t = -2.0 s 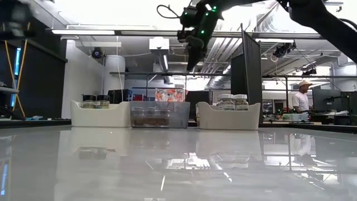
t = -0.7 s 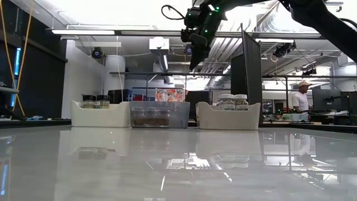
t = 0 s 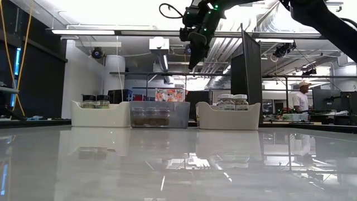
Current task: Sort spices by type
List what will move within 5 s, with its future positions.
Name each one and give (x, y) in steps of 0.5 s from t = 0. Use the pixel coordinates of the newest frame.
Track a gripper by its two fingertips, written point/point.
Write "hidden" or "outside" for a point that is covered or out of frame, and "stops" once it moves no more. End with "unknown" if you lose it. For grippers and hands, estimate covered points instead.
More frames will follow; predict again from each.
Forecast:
clear jar of brown spice: hidden hidden hidden hidden hidden (46, 58) (158, 68) (169, 92) (174, 106) (176, 114) (177, 117)
robot's left gripper: outside outside outside outside outside (48, 60)/(40, 59) (158, 68)/(160, 68) (176, 89)/(178, 89) (174, 111)/(177, 111) (176, 113)/(177, 114) (175, 106)/(177, 107)
robot's right gripper: (190, 69)/(190, 69) (190, 69)/(190, 69) (189, 68)/(189, 68) (188, 68)/(188, 68) (189, 68)/(189, 68) (191, 52)/(191, 52) (202, 14)/(202, 14) (206, 10)/(206, 10) stops

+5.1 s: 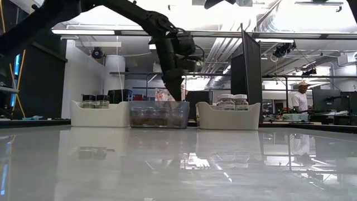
robot's left gripper: (177, 102)/(179, 103) (177, 103)/(179, 103) (181, 110)/(181, 110) (182, 110)/(182, 110) (182, 110)/(182, 110) (172, 77)/(172, 77) (126, 12)/(126, 12) (103, 31)/(103, 31) (100, 37)/(100, 37) (100, 39)/(100, 39) (100, 40)/(100, 40)
robot's right gripper: (206, 10)/(206, 10) (207, 11)/(207, 11) (207, 11)/(207, 11) (207, 11)/(207, 11) (207, 11)/(207, 11) (209, 15)/(209, 15) (212, 16)/(212, 16) (227, 6)/(227, 6) (273, 24)/(273, 24) (252, 18)/(252, 18) (277, 39)/(277, 39)

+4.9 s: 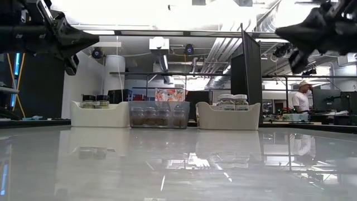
robot's left gripper: (100, 40)/(100, 40) (100, 40)/(100, 40) (97, 35)/(97, 35) (93, 29)/(93, 29) (91, 32)/(91, 32) (89, 45)/(89, 45) (91, 47)/(91, 47) stops
robot's right gripper: (275, 30)/(275, 30) (283, 80)/(283, 80) (284, 48)/(284, 48) (280, 44)/(280, 44) (280, 52)/(280, 52) (280, 52)/(279, 52) (280, 52)/(279, 52) (280, 52)/(280, 52) (285, 48)/(285, 48) (285, 47)/(285, 47) (285, 50)/(285, 50)

